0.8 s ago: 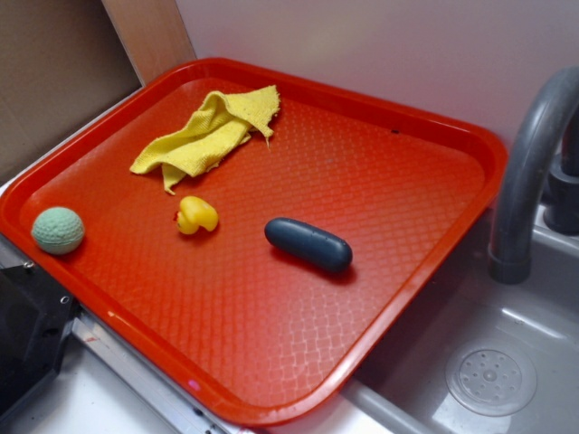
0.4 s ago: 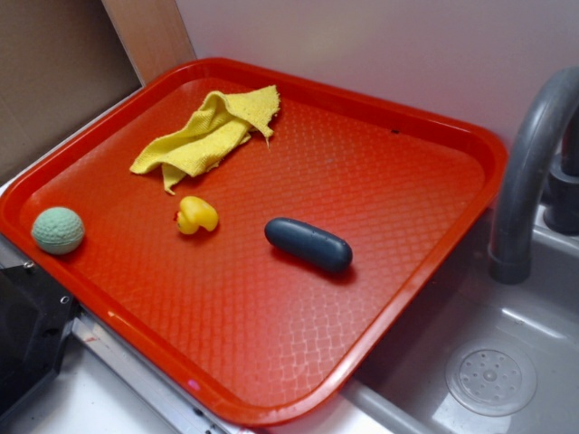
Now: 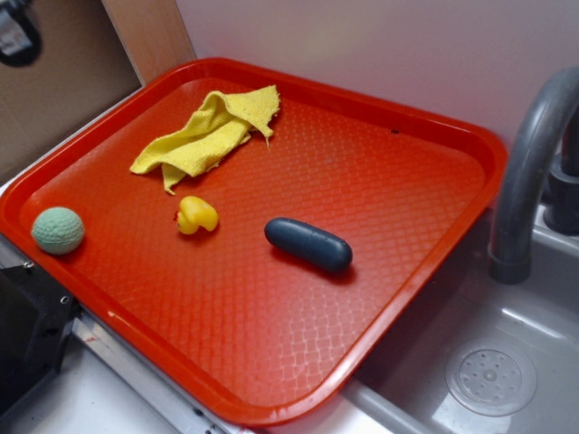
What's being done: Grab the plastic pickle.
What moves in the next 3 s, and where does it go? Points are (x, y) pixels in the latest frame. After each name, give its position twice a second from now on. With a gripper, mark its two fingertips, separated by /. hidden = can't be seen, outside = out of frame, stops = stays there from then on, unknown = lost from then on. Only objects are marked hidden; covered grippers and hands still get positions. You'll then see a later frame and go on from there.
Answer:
robot's right gripper: outside/(46, 30) (197, 29)/(170, 91) (280, 108)/(239, 165) (329, 179)/(286, 232) (347, 219)/(299, 269) (341, 243)/(312, 276) (307, 199)/(288, 234)

